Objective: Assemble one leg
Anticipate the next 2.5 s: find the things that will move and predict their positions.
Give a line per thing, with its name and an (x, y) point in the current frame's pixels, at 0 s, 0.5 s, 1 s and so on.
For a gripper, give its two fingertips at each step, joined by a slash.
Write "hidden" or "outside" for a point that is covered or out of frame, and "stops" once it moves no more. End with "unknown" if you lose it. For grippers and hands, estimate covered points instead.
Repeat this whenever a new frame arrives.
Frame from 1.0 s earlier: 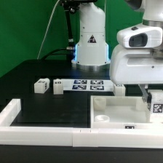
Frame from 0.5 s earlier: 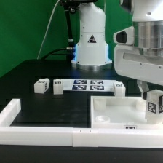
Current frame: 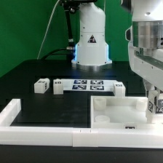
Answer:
white table leg with markers: (156, 107) (156, 107) (156, 107) (156, 107) (155, 107) (143, 107)
white square tabletop: (127, 114) (127, 115) (127, 115) (127, 115) (125, 114) (117, 112)
gripper: (153, 99)/(158, 104) (146, 97)/outside (139, 104)/outside (144, 106)/outside (149, 106)/outside (135, 103)/(147, 107)

